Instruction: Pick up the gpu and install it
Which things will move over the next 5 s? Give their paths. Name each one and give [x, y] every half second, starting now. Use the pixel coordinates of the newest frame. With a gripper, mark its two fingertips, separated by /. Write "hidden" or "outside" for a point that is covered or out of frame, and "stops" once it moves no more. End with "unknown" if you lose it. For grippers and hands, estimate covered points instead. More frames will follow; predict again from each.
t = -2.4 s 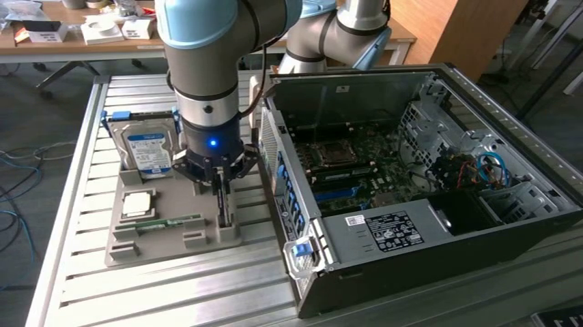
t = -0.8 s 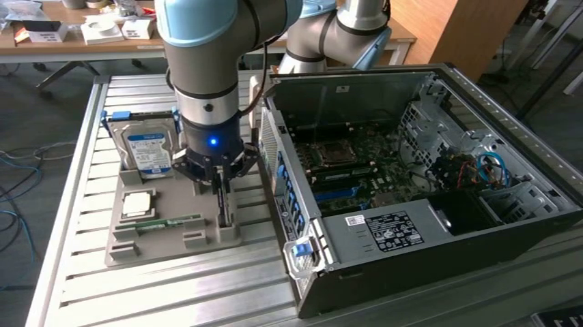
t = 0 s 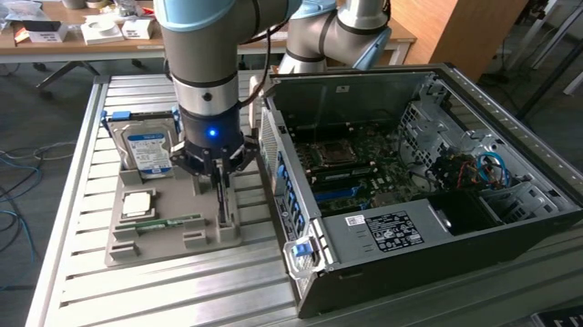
graphics card: [220, 185] [220, 180] [219, 171] [218, 162] [217, 153] [217, 143] [216, 134] [215, 125] [214, 118] [214, 112] [213, 105]
gripper: [201, 195]/[191, 196] [201, 189]/[190, 190] [200, 182]/[189, 183] [200, 174]/[188, 175] [199, 165]/[187, 166] [198, 156]/[186, 157] [198, 148]/[185, 148] [197, 138]/[184, 139] [196, 128]/[183, 129] [196, 121]/[182, 121] [196, 119]/[182, 120]

